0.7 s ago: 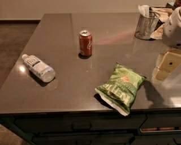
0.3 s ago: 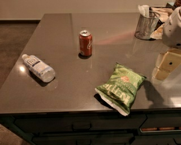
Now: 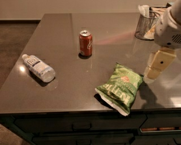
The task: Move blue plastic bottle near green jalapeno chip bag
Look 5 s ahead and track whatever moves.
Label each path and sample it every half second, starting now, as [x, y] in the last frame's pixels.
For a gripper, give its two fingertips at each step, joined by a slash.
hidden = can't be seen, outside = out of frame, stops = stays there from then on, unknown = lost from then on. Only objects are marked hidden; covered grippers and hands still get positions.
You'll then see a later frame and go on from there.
clear plastic bottle with blue label: [40, 69] [40, 69] [40, 69] [40, 69] [40, 69] [40, 69] [40, 69] [40, 69] [42, 67] [50, 62] [63, 59]
robot gripper: [148, 81]/[145, 36] [129, 78]/[133, 37] [106, 77]/[117, 38] [81, 77]/[98, 39] [61, 77]/[83, 42] [46, 80]/[72, 46] [38, 84]/[62, 51] [34, 85]/[54, 58] [41, 79]/[54, 61] [52, 72]/[61, 58] [66, 68]/[74, 56]

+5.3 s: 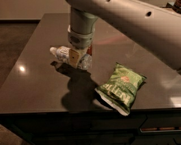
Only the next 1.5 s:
clear plastic bottle with blue label: [72, 58] [83, 62] [89, 66] [93, 68]
robot gripper: [75, 67]/[82, 55] [86, 72]/[93, 59] [93, 75]/[100, 62] [96, 78]/[103, 65]

